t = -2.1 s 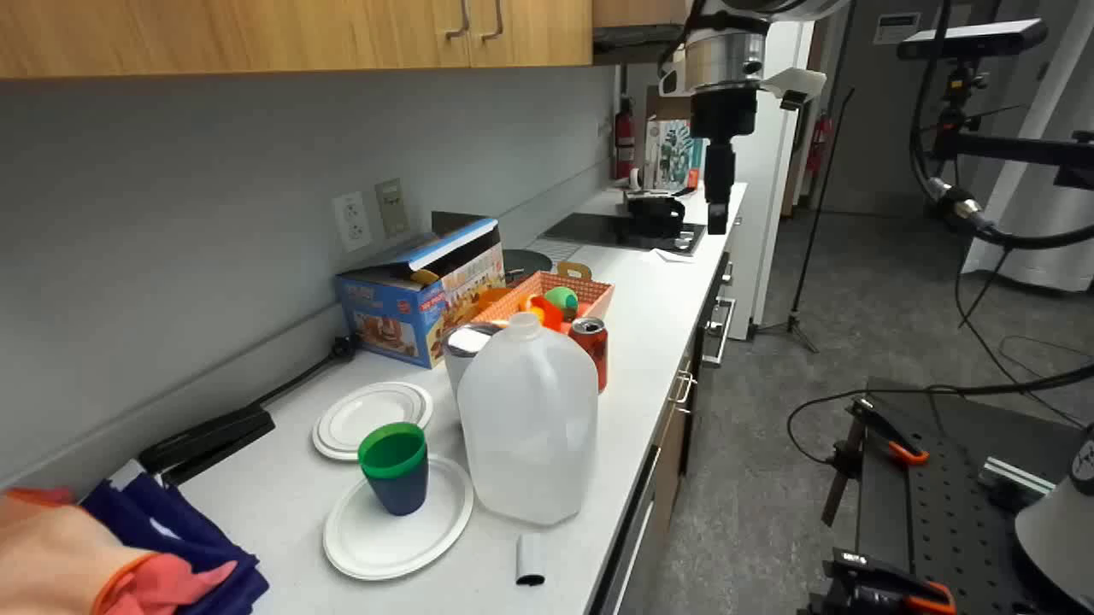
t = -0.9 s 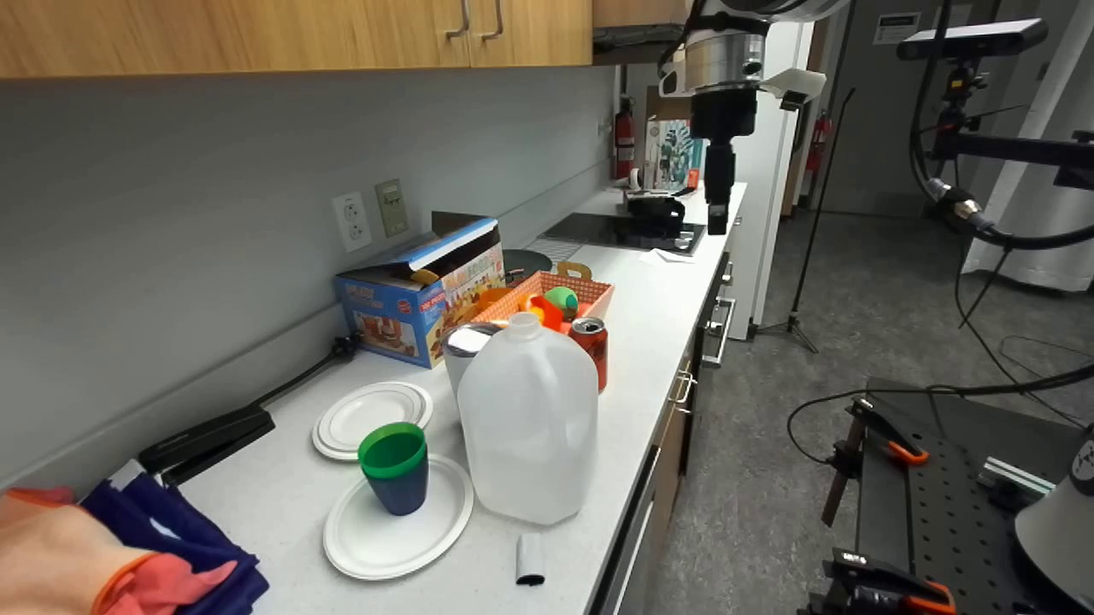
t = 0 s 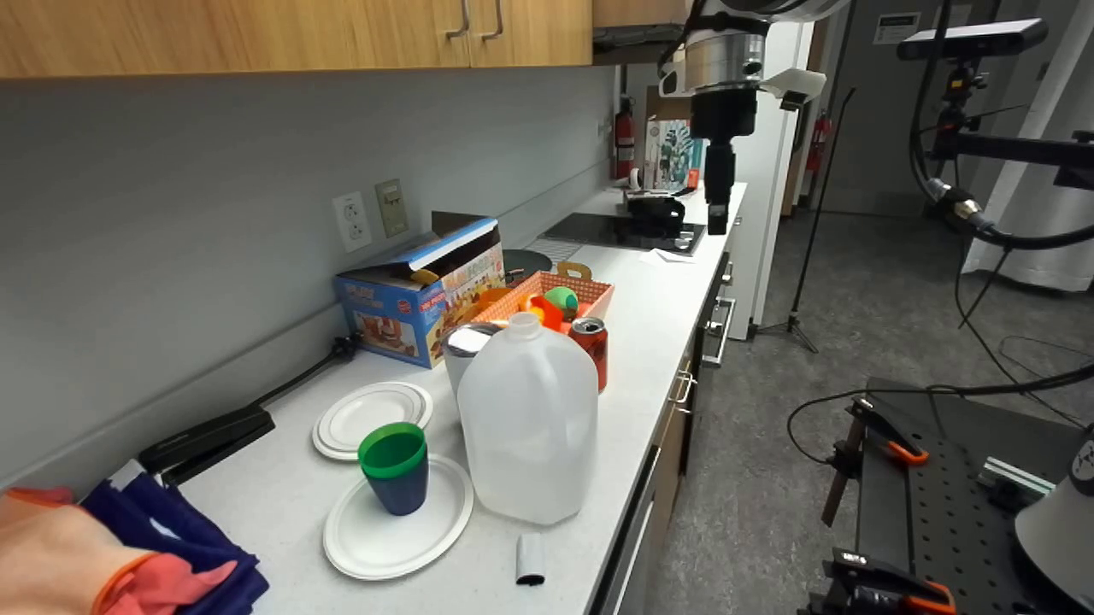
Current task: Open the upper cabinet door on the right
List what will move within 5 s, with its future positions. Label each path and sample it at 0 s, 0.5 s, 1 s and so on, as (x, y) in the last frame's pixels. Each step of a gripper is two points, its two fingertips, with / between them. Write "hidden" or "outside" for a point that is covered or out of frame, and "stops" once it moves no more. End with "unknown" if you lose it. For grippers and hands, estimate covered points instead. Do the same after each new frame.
black robot gripper: (716, 234)/(718, 219) (711, 237)/(713, 222) (688, 236)/(695, 217) (661, 218)/(672, 199) (625, 164)/(642, 150) (616, 152)/(636, 138) (578, 92)/(613, 75) (546, 34)/(594, 17) outside outside outside

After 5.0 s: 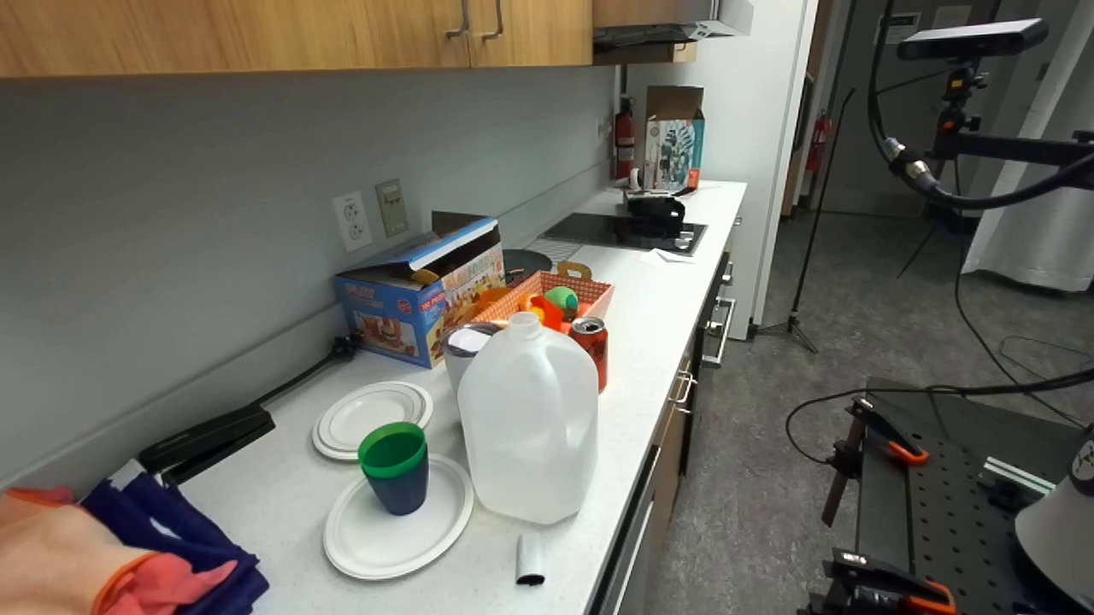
wooden cabinet door: (532, 32) (532, 32) (532, 32) (532, 32) (532, 32) (532, 32) (534, 32) (536, 32) (543, 32) (549, 32) (555, 32)
black robot gripper: outside outside outside (484, 13)/(500, 2) (478, 20)/(488, 9) (480, 13)/(490, 8) (493, 11)/(504, 6) (507, 8)/(517, 5) (520, 7)/(531, 4) (534, 6)/(544, 3) (546, 5)/(556, 2)

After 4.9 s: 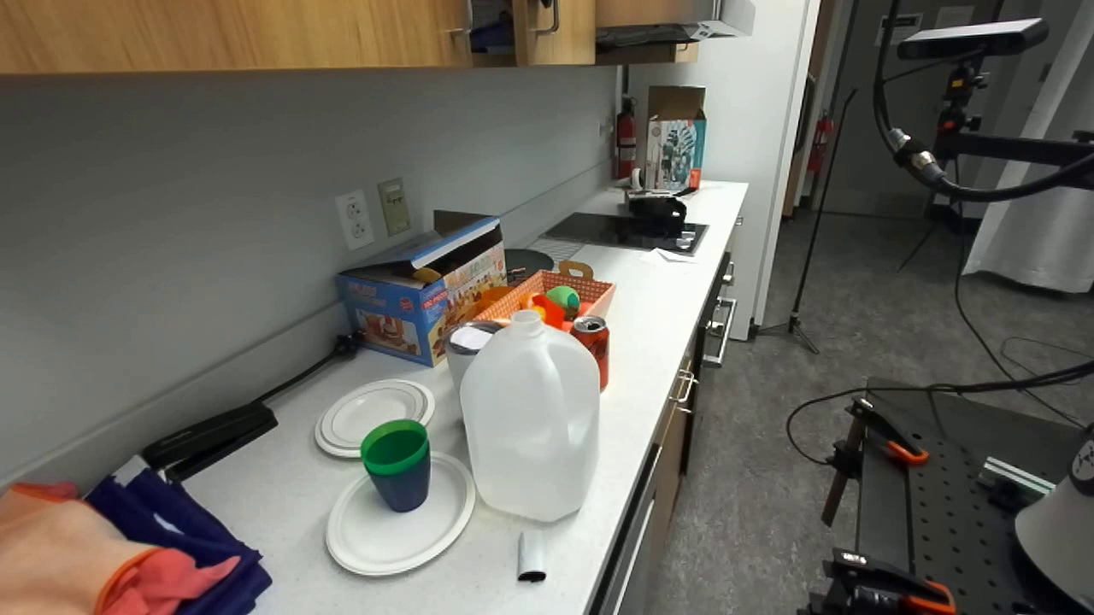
wooden cabinet door: (554, 32) (558, 32) (562, 32) (567, 32) (569, 32) (569, 32) (576, 32) (582, 32) (586, 32) stops
black robot gripper: (544, 5)/(554, 2) (553, 5)/(563, 2) (560, 5)/(570, 2) (568, 4)/(579, 1) (573, 3)/(583, 0) (571, 7)/(582, 3) (584, 7)/(594, 2) (595, 6)/(606, 2) (603, 5)/(613, 2) (611, 4)/(622, 0) (618, 3)/(628, 0)

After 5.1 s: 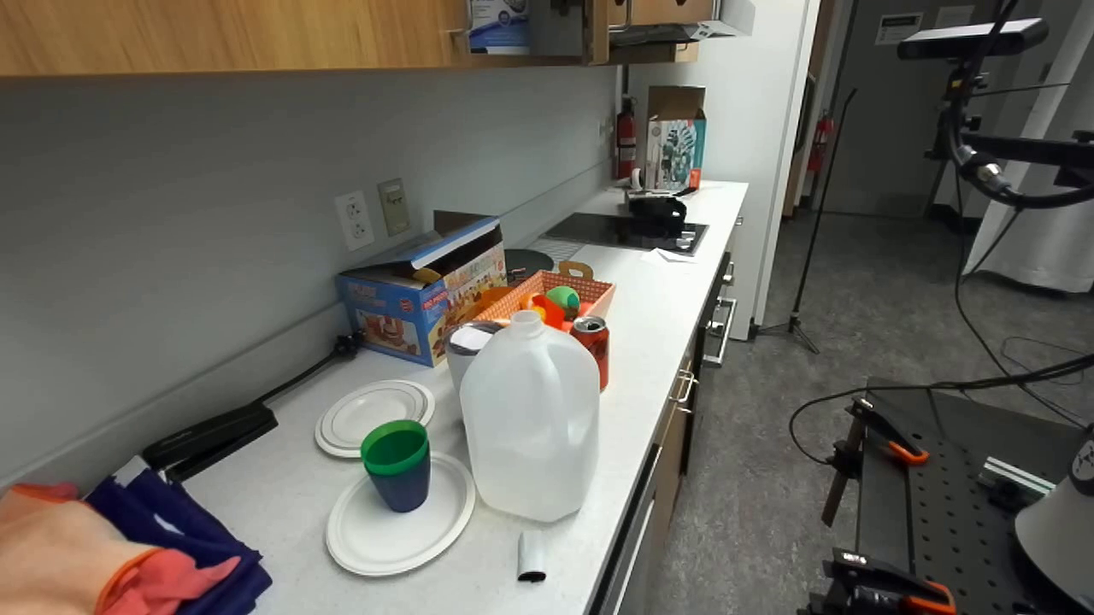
wooden cabinet door: (595, 32) (597, 32) (600, 32) (609, 31) stops
black robot gripper: (619, 3)/(629, 0) (621, 3)/(631, 0) (626, 3)/(636, 0) (644, 3)/(654, 0) (649, 3)/(659, 0) (654, 3)/(664, 0) stops

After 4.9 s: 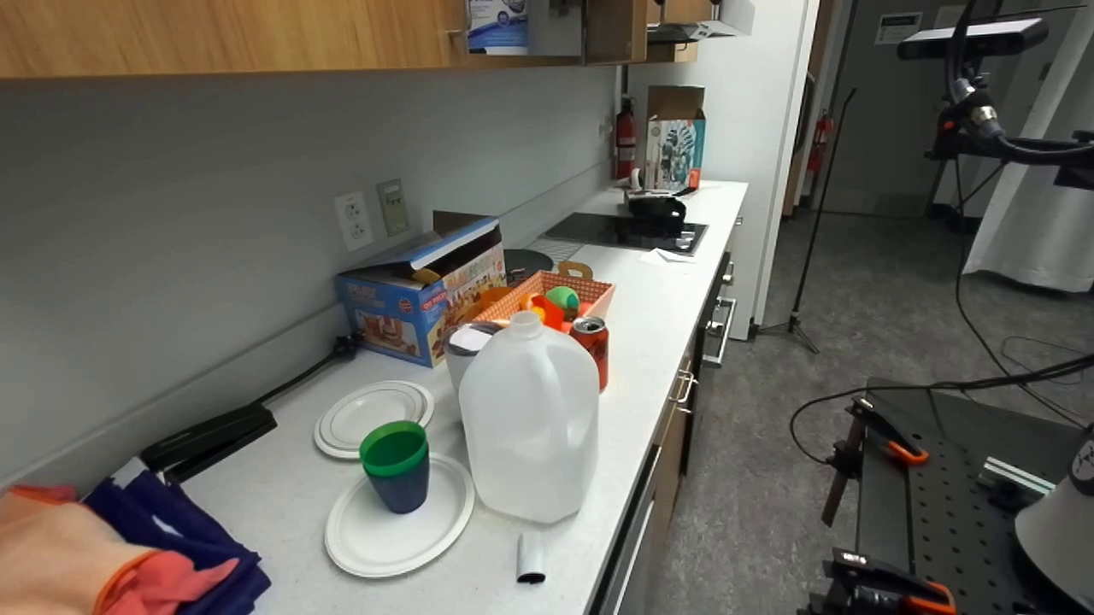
wooden cabinet door: (615, 31) (619, 31) (637, 31) (680, 29) (694, 29) stops
black robot gripper: (656, 3)/(667, 0) (663, 3)/(673, 0) (686, 2)/(696, 0) outside outside outside outside outside outside outside outside

